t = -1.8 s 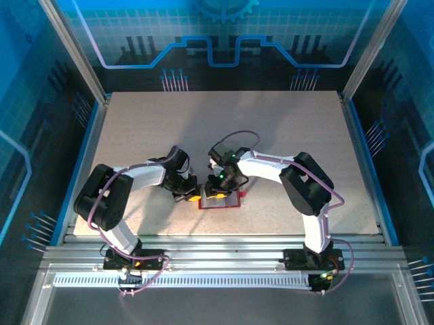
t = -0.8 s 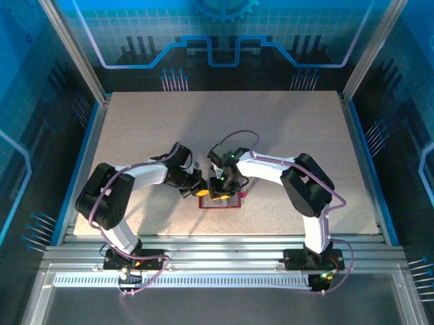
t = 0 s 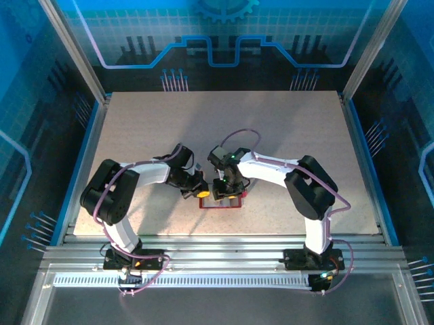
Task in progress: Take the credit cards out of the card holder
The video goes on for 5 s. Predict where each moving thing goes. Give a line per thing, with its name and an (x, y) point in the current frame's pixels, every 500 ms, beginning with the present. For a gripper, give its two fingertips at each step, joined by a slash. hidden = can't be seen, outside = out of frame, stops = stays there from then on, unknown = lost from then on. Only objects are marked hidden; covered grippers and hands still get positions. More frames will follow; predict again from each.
robot's right gripper: (219, 199)/(229, 198) (226, 195)/(235, 193) (227, 193)/(236, 192) (219, 199)/(224, 200) (213, 195)/(216, 196) (214, 192)/(217, 194) stops

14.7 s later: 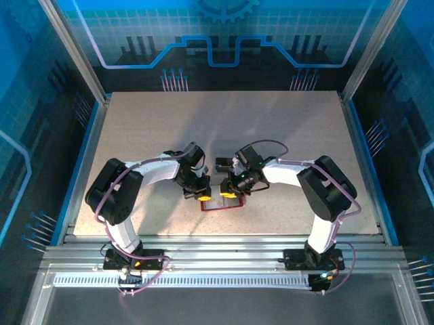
pink credit card: (216, 196) (216, 196) (216, 196) (216, 196) (216, 197) (216, 197) (218, 196) (221, 194) (224, 190) (231, 176) (234, 162)
robot's left gripper: (209, 199)/(209, 199) (209, 200)/(209, 200) (208, 200)/(208, 200) (208, 200)/(208, 200) (208, 200)/(208, 200) (208, 201)/(208, 201) (208, 201)/(208, 201) (208, 201)/(208, 201) (206, 201)/(206, 201) (205, 197)/(205, 197) (202, 183)/(203, 183)
robot's right gripper: (221, 194)/(224, 195) (221, 195)/(224, 197) (220, 195)/(223, 196) (220, 196)/(223, 197) (219, 196)/(222, 197) (220, 197)/(221, 197) (223, 195)/(223, 195) (227, 194)/(227, 194) (229, 189)/(229, 189) (236, 176)/(236, 176) (239, 161)/(239, 161)

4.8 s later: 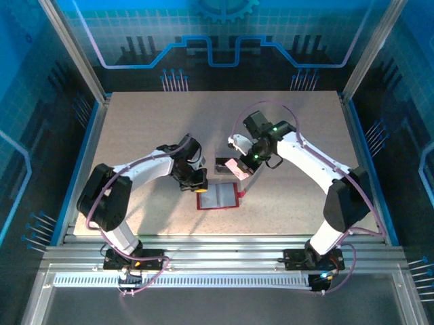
pink credit card: (237, 169) (231, 152) (230, 148) (230, 149) (230, 150) (230, 151) (230, 152) hidden hidden hidden hidden
robot's left gripper: (205, 190)/(205, 190) (190, 179)/(191, 179) (186, 179)/(187, 178) (186, 178)/(187, 177) (186, 177)/(187, 177) (187, 177)/(189, 176) (192, 176)/(193, 176) (194, 177)/(195, 176) (195, 178)/(196, 177) (197, 181)/(198, 181) (200, 190)/(200, 190)
robot's right gripper: (241, 169)/(241, 169) (235, 151)/(235, 151) (233, 146)/(233, 146) (233, 152)/(233, 152) (233, 152)/(233, 149) (231, 144)/(231, 140) (225, 163)/(227, 159) (220, 184)/(223, 182) (214, 190)/(216, 189) (210, 196)/(212, 196) (203, 198)/(205, 198)

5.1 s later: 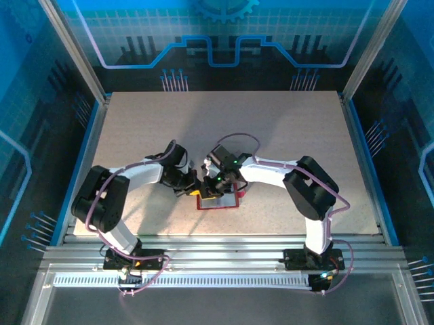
robot's right gripper: (202, 198)/(204, 198) (204, 199)/(205, 199) (205, 200)/(206, 200) (206, 201)/(208, 201) (207, 200)/(209, 200) (211, 199)/(215, 199) (214, 198)/(223, 197) (219, 195)/(230, 193) (228, 191)/(229, 191) (223, 194)/(223, 194) (221, 197)/(221, 197)

